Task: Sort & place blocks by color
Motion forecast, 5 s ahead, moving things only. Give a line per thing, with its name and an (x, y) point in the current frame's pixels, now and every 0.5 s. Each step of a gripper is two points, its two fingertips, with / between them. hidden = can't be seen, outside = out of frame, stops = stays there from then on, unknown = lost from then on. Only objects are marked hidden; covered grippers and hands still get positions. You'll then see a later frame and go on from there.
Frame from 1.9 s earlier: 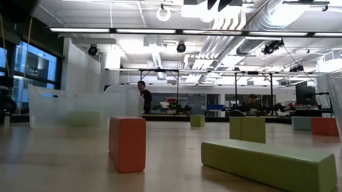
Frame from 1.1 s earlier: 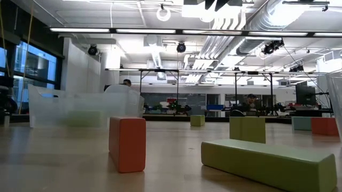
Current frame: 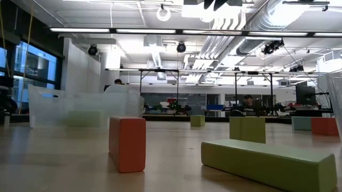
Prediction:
flat teal block: hidden hidden hidden hidden (95, 22) (120, 12) (129, 11) (134, 11) (139, 12) (139, 14) (140, 20)
robot's left gripper: outside outside outside (52, 39)/(52, 38) (91, 26)/(91, 25) (122, 14)/(121, 13) (126, 21)/(125, 21) (135, 13)/(135, 13) (137, 18)/(136, 18) stops
robot's right gripper: (205, 11)/(213, 12) (204, 10)/(211, 13) outside outside outside outside outside/(150, 7) outside/(151, 13) (138, 3)/(151, 17) (142, 10)/(146, 15) (141, 13)/(143, 15)

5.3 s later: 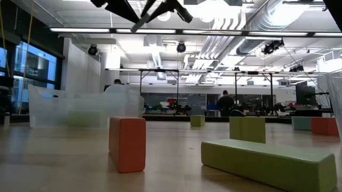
flat teal block: (141, 23) (142, 33) (143, 43) (135, 68) (127, 91) hidden hidden hidden hidden hidden hidden
robot's left gripper: (138, 21)/(138, 23) (134, 28)/(135, 31) (125, 36)/(128, 40) (118, 43)/(120, 48) (109, 49)/(112, 52) (105, 46)/(110, 46) (106, 45)/(110, 45) (106, 45)/(110, 45) (106, 46)/(111, 45) (103, 39)/(108, 38) (103, 39)/(107, 38)
robot's right gripper: (143, 19)/(145, 21) (153, 34)/(154, 36) (144, 39)/(146, 40) (130, 65)/(132, 66) (124, 87)/(126, 89) (129, 93)/(131, 94) (127, 97)/(130, 98) (125, 94)/(131, 98) (126, 71)/(133, 78) (144, 67)/(153, 73) (174, 75)/(183, 78)

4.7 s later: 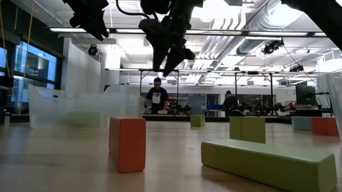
robot's left gripper: (103, 39)/(108, 38) (102, 41)/(106, 39) (98, 43)/(101, 39) (100, 41)/(101, 37) stops
robot's right gripper: (156, 72)/(164, 77) (178, 71)/(187, 75) (197, 63)/(206, 68) (213, 45)/(210, 56) (238, 72)/(226, 79) (260, 114)/(245, 115) (246, 118)/(234, 118) (245, 118)/(234, 118) (244, 117)/(235, 118) (245, 124)/(237, 124) (247, 123)/(242, 123)

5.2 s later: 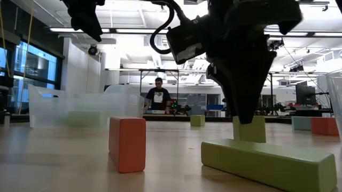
green cube block: (250, 130) (193, 100) (136, 70) (110, 70) (107, 87) (112, 98) (107, 114) hidden hidden hidden hidden
robot's right gripper: (243, 123)/(239, 122) (174, 85)/(176, 88) (117, 53)/(122, 58) (106, 59)/(112, 63) (106, 83)/(112, 86) (112, 87)/(118, 90) (110, 86)/(121, 91) (121, 59)/(130, 65) (171, 69)/(177, 68) (182, 65)/(186, 63) (222, 70)/(224, 67)

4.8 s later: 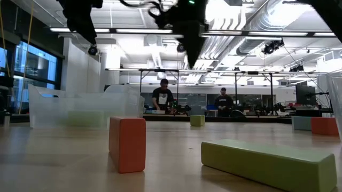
teal rectangular block: (305, 124) (305, 124) (305, 124) (305, 124) (305, 124) (305, 124) (305, 124) (305, 124) (301, 121) (264, 88) (218, 48)
robot's left gripper: (95, 42)/(95, 38) (95, 42)/(96, 38) (95, 42)/(96, 38) (95, 42)/(96, 38) (95, 42)/(97, 38) (95, 42)/(97, 38) (95, 42)/(97, 38) (95, 42)/(97, 38) (95, 42)/(97, 38) (102, 39)/(104, 34) (128, 17)/(130, 9)
robot's right gripper: (193, 69)/(195, 66) (248, 60)/(251, 58) (284, 59)/(287, 61) (303, 79)/(308, 81) (316, 100)/(315, 100) (319, 116)/(316, 114) (320, 123)/(318, 120) (322, 124)/(320, 122) (320, 123)/(319, 121) (255, 95)/(256, 96) (191, 41)/(193, 45)

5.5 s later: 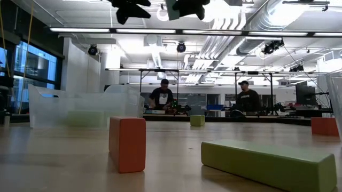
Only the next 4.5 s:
teal rectangular block: (173, 8) (174, 10) (174, 15) (169, 14) (167, 11) (164, 13) (161, 21) (154, 34) (134, 62) (119, 89)
robot's left gripper: (149, 14)/(150, 6) (157, 26)/(159, 17) (163, 16)/(165, 2) (164, 13)/outside (164, 14)/(166, 2) (166, 6)/(167, 1) (166, 6)/(166, 5) (155, 29)/(155, 29) (130, 57)/(130, 56) (124, 81)/(125, 81)
robot's right gripper: (173, 11)/(174, 15) (175, 13)/(176, 17) (176, 18)/(177, 22) (171, 17)/(172, 21) (167, 12)/(168, 17) (166, 10)/(167, 16) (166, 13)/(169, 20) (168, 11)/(172, 20) (169, 11)/(175, 23) (193, 34)/(203, 43)

